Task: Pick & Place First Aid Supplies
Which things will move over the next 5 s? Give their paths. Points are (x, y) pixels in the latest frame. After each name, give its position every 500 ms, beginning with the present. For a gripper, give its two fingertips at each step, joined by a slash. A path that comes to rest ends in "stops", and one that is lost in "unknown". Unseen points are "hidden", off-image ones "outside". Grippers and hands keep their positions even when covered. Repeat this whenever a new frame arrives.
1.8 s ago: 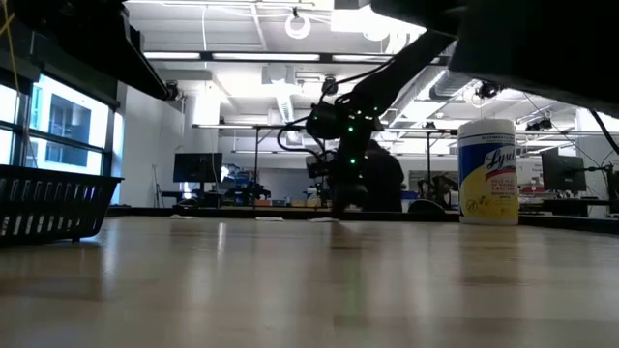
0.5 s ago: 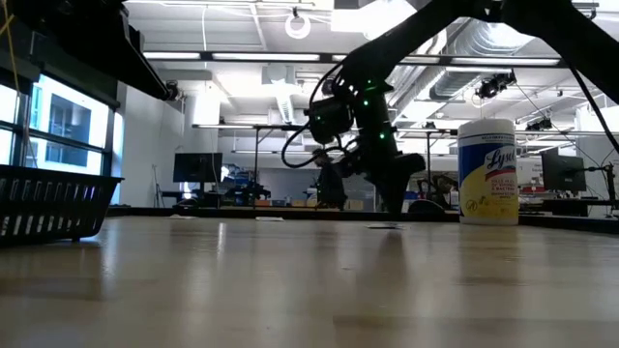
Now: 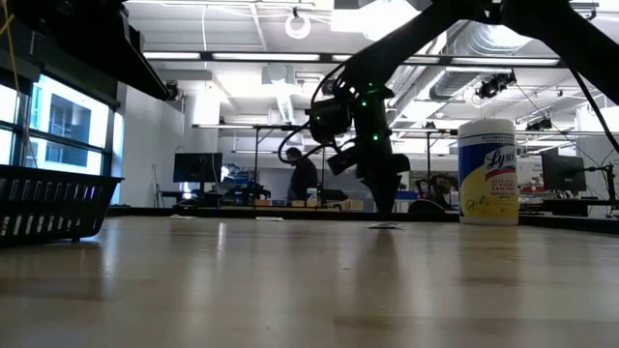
flat white first aid packet: (384, 226) (384, 226) (386, 222) (380, 220) (361, 188) (304, 137) (260, 101) (245, 110) (204, 89) (39, 64) (14, 150)
robot's left gripper: (168, 96)/(163, 94) (168, 96)/(163, 94) (168, 96)/(163, 94) (168, 97)/(164, 95) (207, 137)/(205, 129) (235, 123)/(237, 106) (249, 100)/(251, 83) (244, 110)/(244, 108) (232, 109)/(232, 109) (41, 30)/(41, 30) outside
robot's right gripper: (391, 217)/(388, 215) (390, 218)/(390, 216) (395, 227)/(394, 226) (384, 227)/(384, 227) (370, 189)/(370, 189) (316, 129)/(316, 129) (271, 86)/(271, 86) (260, 90)/(260, 90) (256, 36)/(261, 35) (283, 2)/(287, 8) (276, 25)/(282, 31)

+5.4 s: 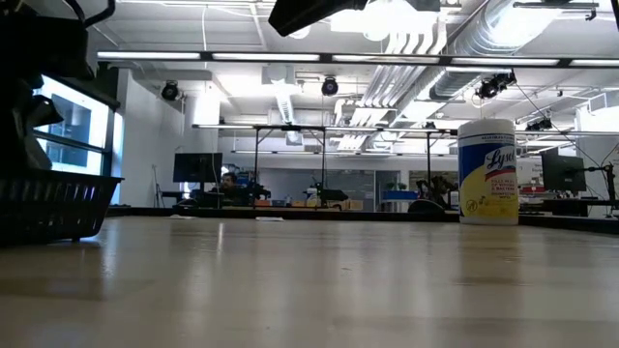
flat white first aid packet: (182, 217) (182, 217) (182, 217) (182, 217) (182, 217) (182, 217) (205, 220) (229, 224) stops
robot's left gripper: (24, 176)/(23, 176) (41, 163)/(22, 160) (92, 132)/(75, 127) (168, 145)/(175, 147) (178, 182)/(193, 181) (177, 203)/(192, 204) (181, 218)/(197, 219) (213, 233)/(227, 228) (228, 216)/(237, 213) (243, 215)/(256, 215) (228, 223)/(241, 222)
robot's right gripper: (275, 25)/(281, 31) (273, 38)/(279, 43) (267, 72)/(274, 75) (252, 72)/(259, 74) (258, 53)/(263, 58) (261, 52)/(265, 56) (270, 59)/(273, 63) (270, 59)/(273, 63) (279, 63)/(281, 66) (292, 62)/(293, 65) (292, 63)/(293, 66)

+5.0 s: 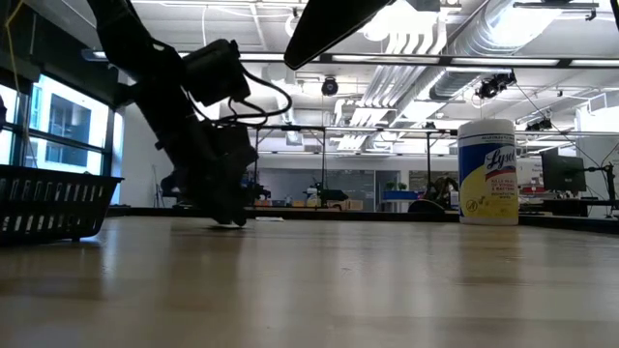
flat white first aid packet: (225, 226) (225, 227) (225, 227) (224, 227) (222, 226) (165, 176) (100, 132) (55, 163) (29, 182) hidden hidden
robot's left gripper: (228, 223)/(241, 222) (223, 211)/(236, 211) (217, 224)/(230, 222) (223, 224)/(228, 223) (224, 223)/(225, 223) (224, 188)/(224, 188) (118, 105)/(118, 105) (42, 127)/(42, 127) (22, 176)/(22, 176) (44, 168)/(20, 167) (119, 133)/(100, 143)
robot's right gripper: (292, 63)/(293, 66) (292, 63)/(292, 66) (290, 61)/(290, 64) (290, 61)/(290, 65) (290, 61)/(291, 65) (291, 62)/(292, 66) (295, 64)/(295, 68) (286, 66)/(288, 69) (284, 67)/(286, 70) (275, 72)/(278, 75) (253, 65)/(258, 70)

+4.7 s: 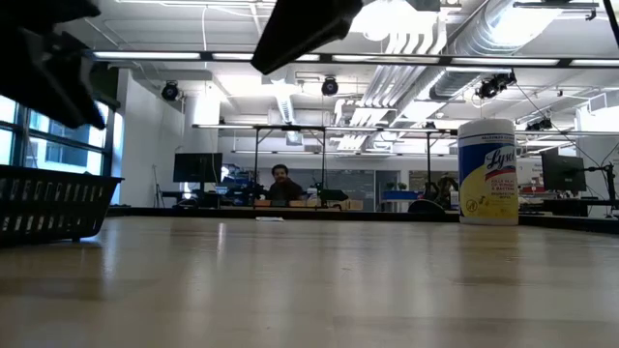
small white printed sachet: (270, 218) (270, 218) (270, 218) (270, 218) (270, 218) (269, 218) (267, 219) (263, 222) (244, 224) stops
robot's left gripper: (92, 133)/(66, 131) (117, 152)/(95, 169) (87, 173)/(54, 189) (169, 145)/(160, 153) (252, 164)/(262, 165) (262, 201)/(275, 202) (258, 218)/(271, 217) (249, 227)/(258, 223) (251, 194)/(260, 196) (235, 209)/(240, 212) (229, 225)/(234, 228)
robot's right gripper: (260, 67)/(265, 70) (253, 65)/(259, 70) (253, 66)/(258, 70) (301, 34)/(300, 37) (304, 105)/(297, 105) (308, 150)/(303, 145) (310, 149)/(304, 145) (309, 148)/(302, 145) (304, 143)/(298, 140) (303, 140)/(297, 138) (300, 138)/(294, 135)

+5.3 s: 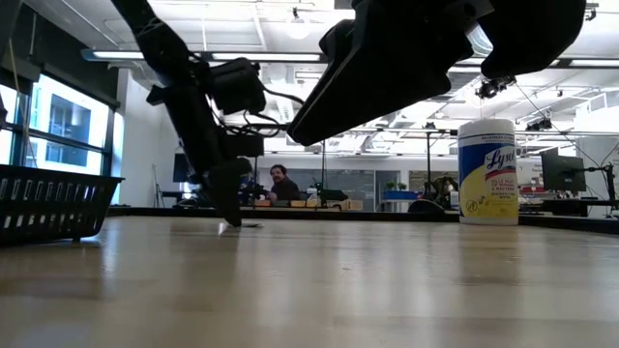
small white printed sachet: (243, 224) (211, 175) hidden hidden hidden hidden hidden hidden hidden hidden hidden
robot's left gripper: (220, 236)/(223, 239) (219, 212)/(219, 212) (29, 70)/(29, 70) outside (26, 178)/outside (116, 65)/(77, 48) (227, 103)/(222, 99) (228, 72)/(228, 71) (206, 71)/(205, 70) (161, 66)/(161, 65) (164, 93)/(164, 92)
robot's right gripper: (300, 138)/(294, 135) (299, 138)/(294, 135) (294, 136)/(291, 132) (270, 132)/(271, 131) (265, 130)/(266, 131) (260, 91)/(257, 92) (365, 95)/(363, 96) (465, 56)/(465, 57) (497, 51)/(496, 51) (507, 68)/(507, 69) (510, 38)/(510, 38)

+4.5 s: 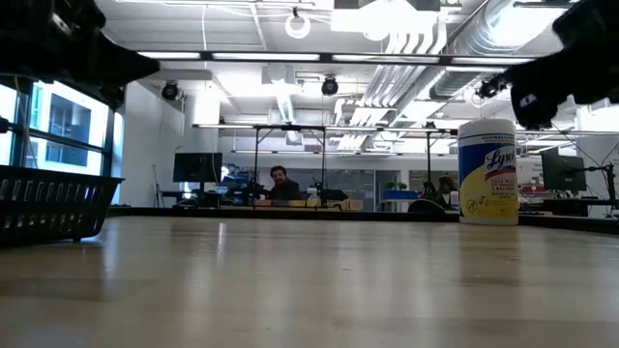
robot's left gripper: (161, 66)/(161, 65) (164, 93)/(164, 92) (156, 87)/(155, 86) (159, 72)/(158, 71) (158, 80)/(157, 80) (160, 64)/(159, 63) (168, 77)/(168, 77) (177, 86)/(177, 86) (118, 122)/(119, 121) (128, 158)/(139, 160) (59, 197)/(74, 199)
robot's right gripper: (507, 68)/(507, 69) (510, 38)/(510, 38) (502, 44)/(501, 45) (502, 46)/(501, 47) stops

